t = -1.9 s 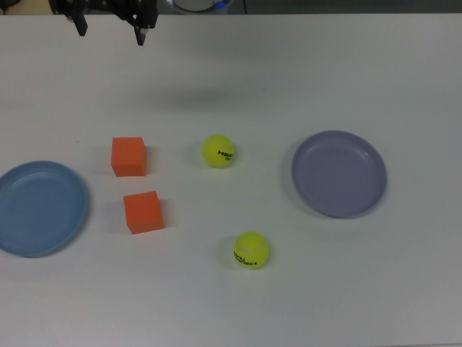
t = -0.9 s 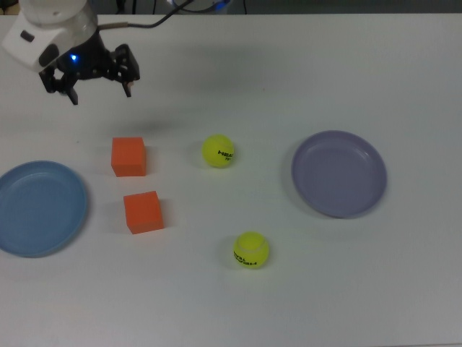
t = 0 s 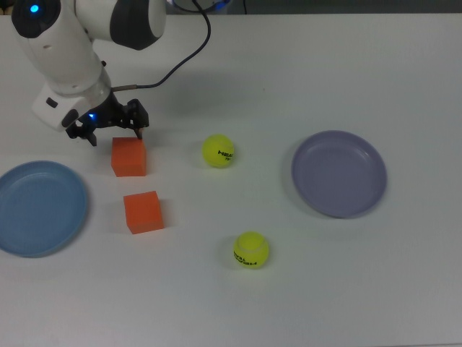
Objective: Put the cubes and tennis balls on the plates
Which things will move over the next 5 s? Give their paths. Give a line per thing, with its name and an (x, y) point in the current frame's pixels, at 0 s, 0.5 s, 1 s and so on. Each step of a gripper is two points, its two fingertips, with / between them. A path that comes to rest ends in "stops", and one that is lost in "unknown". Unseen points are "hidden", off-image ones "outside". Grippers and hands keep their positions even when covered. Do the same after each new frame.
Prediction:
orange cube: (128, 157) (128, 157) (128, 158) (112, 152) (82, 153) (52, 181) (40, 199) (38, 204) stops
gripper: (96, 142)/(138, 135) (107, 151)/(149, 144) (112, 160)/(147, 154) (117, 163)/(144, 159) (64, 146)/(95, 145) (43, 186)/(72, 187) (24, 196)/(52, 198) outside/(41, 190) (67, 183)/(118, 178) (107, 200)/(154, 189) (117, 205)/(161, 193)

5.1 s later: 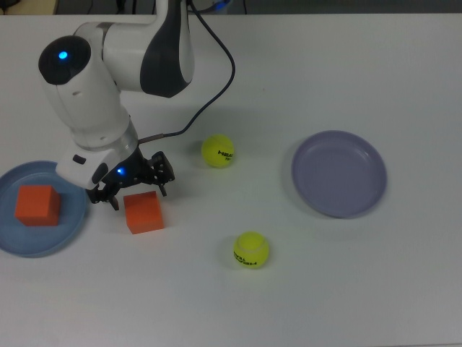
orange cube: (143, 213) (143, 213) (146, 215) (106, 195) (31, 169) (13, 165) (15, 170) (15, 176) (21, 186) stops
gripper: (117, 206)/(161, 193) (120, 207)/(162, 194) (137, 220)/(166, 212) (99, 199)/(133, 192) (9, 168)/(45, 168) outside/(28, 163) (4, 168)/(36, 170) outside/(31, 174) (5, 186)/(38, 188) outside/(42, 186) (45, 108)/(98, 102)

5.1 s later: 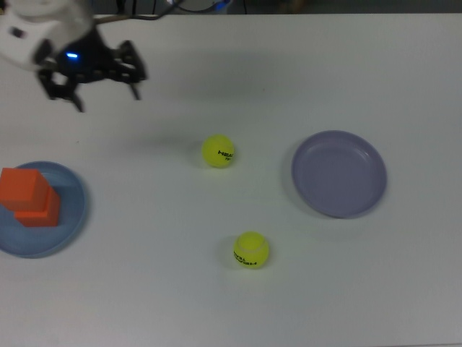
yellow tennis ball: (218, 151) (218, 151) (218, 151) (218, 151) (218, 151) (231, 147) (282, 139) (324, 143) (324, 153) (319, 154) (315, 151)
gripper: (77, 107)/(129, 96) (173, 137)/(216, 123) (192, 141)/(232, 127) (193, 147)/(232, 133) (196, 154)/(232, 142) (204, 156)/(231, 146) (273, 139)/(303, 126) (309, 154)/(333, 141) (307, 160)/(330, 147) (306, 167)/(341, 150) (235, 197)/(283, 189)

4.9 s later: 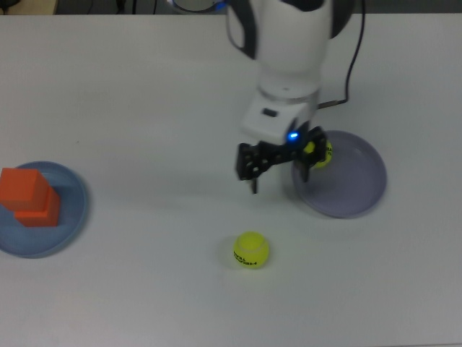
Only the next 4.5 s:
yellow tennis ball: (251, 250) (251, 250) (251, 250) (251, 250) (253, 251) (282, 234) (319, 200) (321, 189) (315, 185) (314, 183)
gripper: (256, 189)/(302, 179) (213, 226)/(261, 222) (219, 245)/(266, 241) (223, 251)/(268, 246) (235, 254)/(270, 249) (256, 249)/(290, 243) (308, 203)/(337, 194) (308, 195)/(335, 185) (267, 142)/(311, 135) (142, 63)/(195, 72)

